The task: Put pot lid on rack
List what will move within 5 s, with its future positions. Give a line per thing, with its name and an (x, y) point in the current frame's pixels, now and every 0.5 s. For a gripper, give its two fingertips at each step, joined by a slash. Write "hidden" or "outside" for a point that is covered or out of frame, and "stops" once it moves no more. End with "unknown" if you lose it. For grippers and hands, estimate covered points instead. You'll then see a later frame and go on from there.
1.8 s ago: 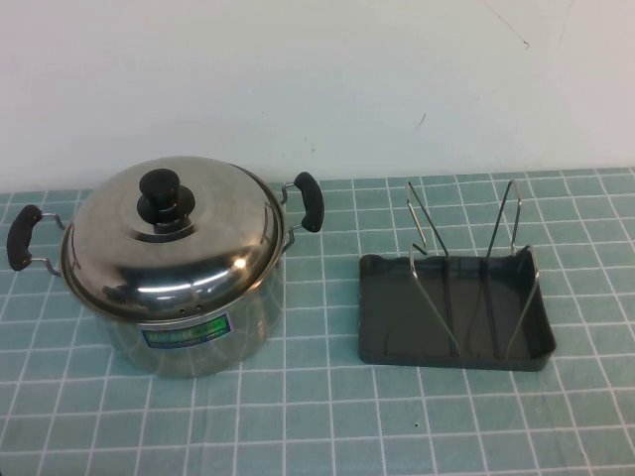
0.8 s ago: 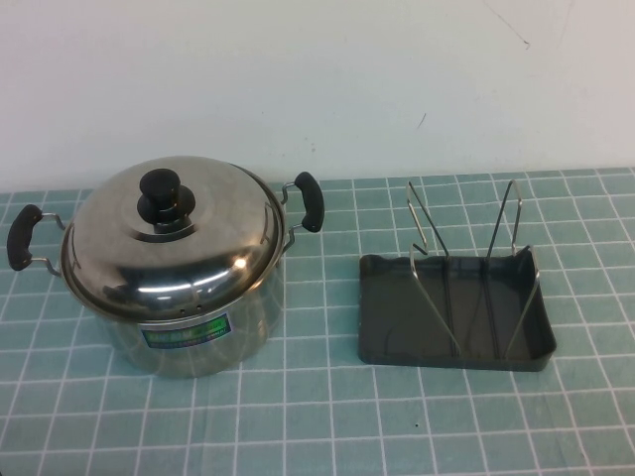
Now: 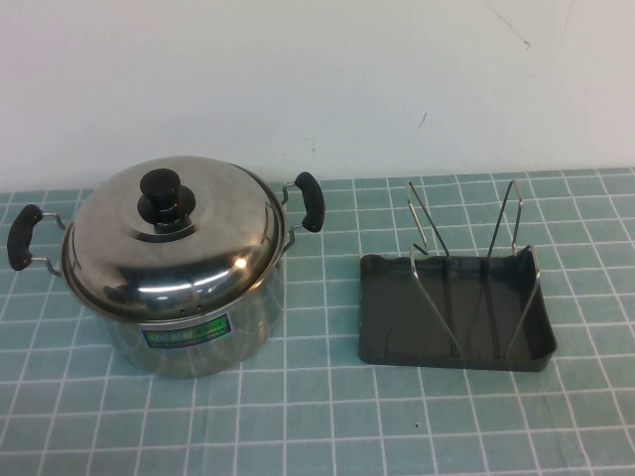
steel pot lid with black knob: (172, 236) (172, 236) (172, 236) (172, 236) (172, 236) (172, 236) (177, 226) (183, 217) (180, 141) (141, 61) (131, 60)
robot's left gripper: outside outside outside outside (77, 138)/(150, 150) (110, 139)/(179, 157) (141, 167)/(203, 186) (157, 171)/(188, 176) (147, 77)/(179, 81) outside outside

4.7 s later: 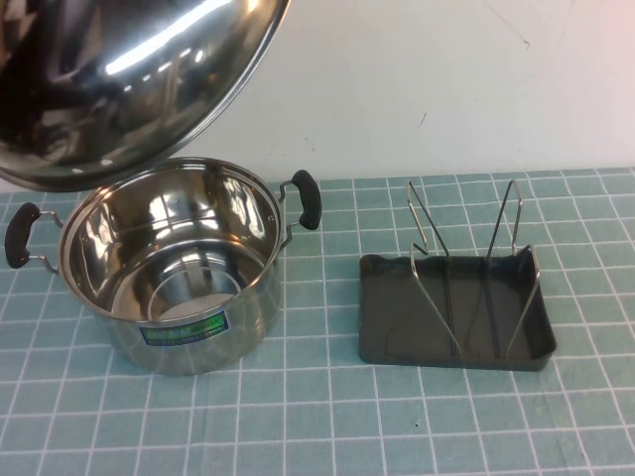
steel pot lid with black knob: (119, 55) (139, 64) (167, 67) (195, 69) (232, 60) (274, 44) (350, 45) (443, 89) (457, 152) (453, 226) (468, 246)
dark tray rack with wire holders: (455, 297) (455, 297) (455, 297) (455, 297) (455, 297) (455, 297) (455, 297) (455, 297) (455, 297) (457, 309) (456, 314)
robot's left gripper: outside outside outside outside outside/(177, 4) outside (35, 99)/(47, 107) outside (61, 341)/(62, 341) stops
robot's right gripper: outside outside (333, 68)/(334, 76) outside outside outside (350, 5)/(355, 2) (460, 144)/(465, 142) (454, 167)/(460, 166) (445, 202)/(455, 200) (433, 230)/(456, 222)

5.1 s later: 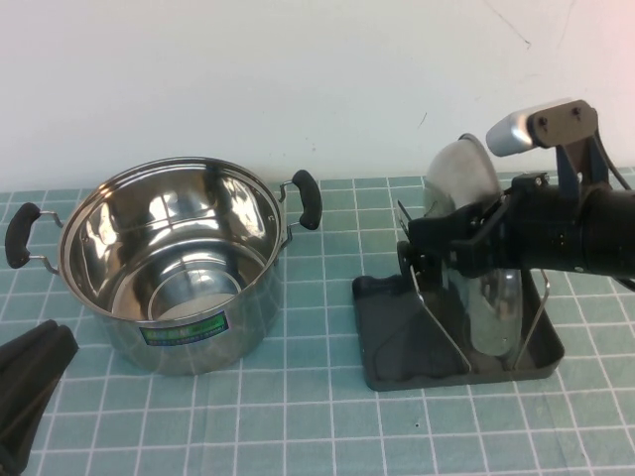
robot's left gripper: (58, 339)/(59, 340) outside outside (74, 333)/(75, 333) outside outside outside outside outside outside outside
robot's right gripper: (432, 231)/(466, 218) (485, 150)/(539, 123) (595, 144)/(596, 140) outside outside outside outside outside stops

